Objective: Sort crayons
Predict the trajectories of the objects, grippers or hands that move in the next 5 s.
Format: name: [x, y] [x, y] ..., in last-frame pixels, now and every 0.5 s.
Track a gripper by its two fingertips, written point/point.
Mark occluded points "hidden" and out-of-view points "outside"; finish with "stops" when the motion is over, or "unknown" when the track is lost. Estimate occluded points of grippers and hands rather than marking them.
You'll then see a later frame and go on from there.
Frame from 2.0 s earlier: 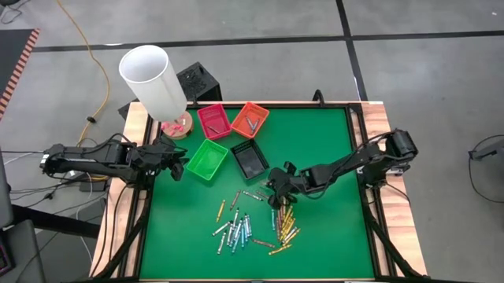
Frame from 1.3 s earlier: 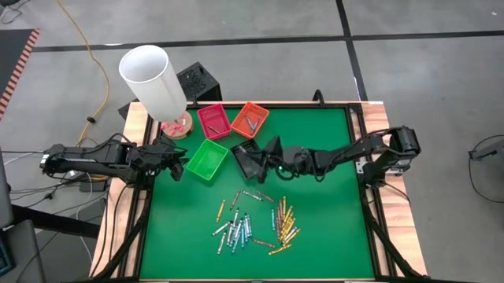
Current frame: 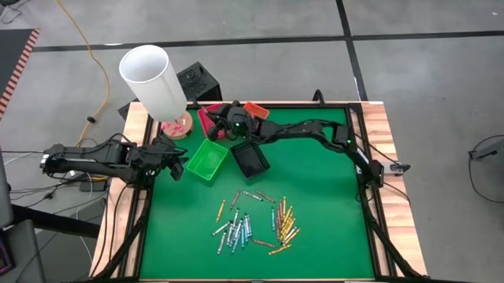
reddish-brown crayon: [206, 112] [213, 119] [220, 125] stops
robot's right gripper: [208, 114]/[208, 114] [210, 121]/[210, 121] [216, 123]/[216, 123] [214, 123]/[217, 121] [230, 112]/[232, 109] [289, 138]/[291, 134] [292, 178]/[294, 175] [266, 195]/[268, 191] [265, 200]/[266, 197] stops

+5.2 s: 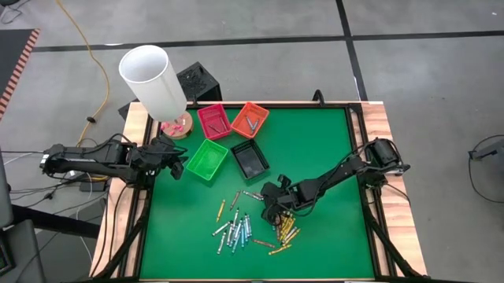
reddish-brown crayon: [265, 197] [251, 190] [235, 165] [234, 136] [229, 126] [223, 115] [215, 116] [213, 119] [214, 121] [217, 124] [219, 126]
robot's left gripper: [185, 152]/[189, 156] [185, 152]/[189, 156] [185, 152]/[189, 156] [185, 152]/[189, 156] [185, 152]/[189, 156] [185, 151]/[189, 155] [185, 151]/[189, 155] [186, 148]/[190, 152] [191, 157]/[193, 162] [192, 163]/[193, 169] [194, 166]/[194, 172]
robot's right gripper: [263, 199]/[263, 199] [254, 191]/[254, 191] [238, 166]/[238, 165] [234, 137]/[234, 137] [234, 121]/[234, 121] [228, 113]/[228, 113] [213, 116]/[214, 116] [213, 120]/[213, 120] [214, 120]/[214, 120] [216, 121]/[218, 119] [215, 117]/[217, 115]

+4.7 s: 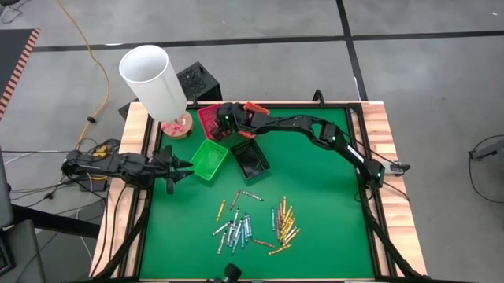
robot's left gripper: [193, 165]/[194, 171] [193, 167]/[194, 173] [192, 178]/[192, 184] stops
robot's right gripper: [216, 121]/[217, 119] [223, 119]/[224, 116] [250, 161]/[250, 158] [257, 205]/[258, 203] [259, 209]/[259, 207] [234, 199]/[233, 196] [231, 192]/[230, 188] [227, 189]/[225, 183] [230, 195]/[228, 189] [234, 198]/[231, 193] [235, 201]/[231, 196]

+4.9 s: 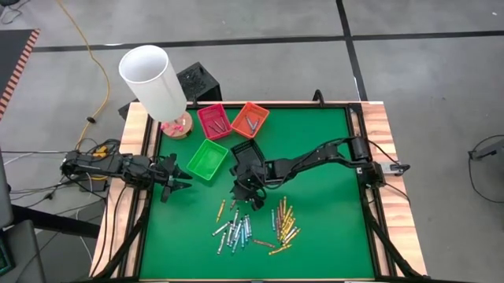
reddish-brown crayon: [235, 200] hidden hidden hidden hidden hidden hidden [224, 194] [217, 182] [209, 164] [207, 136]
robot's right gripper: [234, 200]/[231, 195] [234, 204]/[230, 198] [236, 205]/[232, 200] [240, 206]/[235, 201] [242, 206]/[238, 202] [241, 205]/[240, 203] [239, 202]/[239, 202] [228, 197]/[228, 197] [217, 190]/[217, 190] [208, 170]/[208, 170] [203, 130]/[203, 130]

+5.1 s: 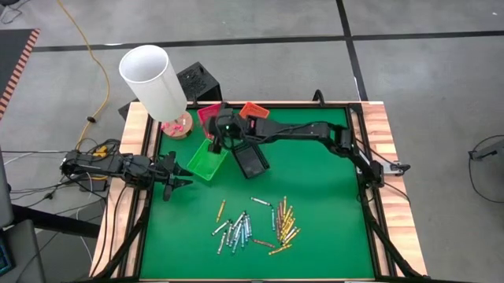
robot's right gripper: [205, 124]/[205, 124] [211, 116]/[211, 116] [216, 121]/[216, 121] [217, 123]/[218, 122] [212, 120]/[214, 117] [236, 127]/[237, 122] [271, 172]/[273, 168] [269, 232]/[269, 227] [266, 243]/[266, 238] [266, 244]/[266, 238] [265, 249]/[265, 239]

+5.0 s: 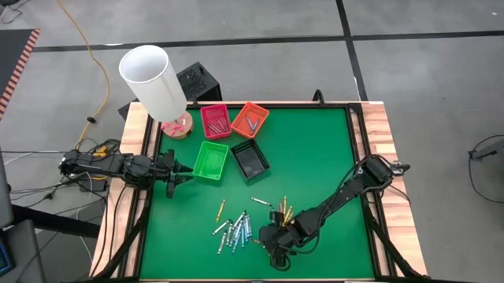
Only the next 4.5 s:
reddish-brown crayon: [264, 243] [264, 242] [264, 242] [263, 239] [256, 227] [240, 202] [224, 177] [217, 139] [211, 121] [208, 120]
robot's right gripper: [265, 249]/[265, 239] [265, 247]/[265, 237] [267, 242]/[267, 233] [267, 236]/[267, 234] [264, 233]/[265, 233] [257, 218]/[257, 217] [230, 183]/[230, 183] [215, 134]/[215, 133] [211, 122]/[211, 121] [212, 118]/[212, 118]

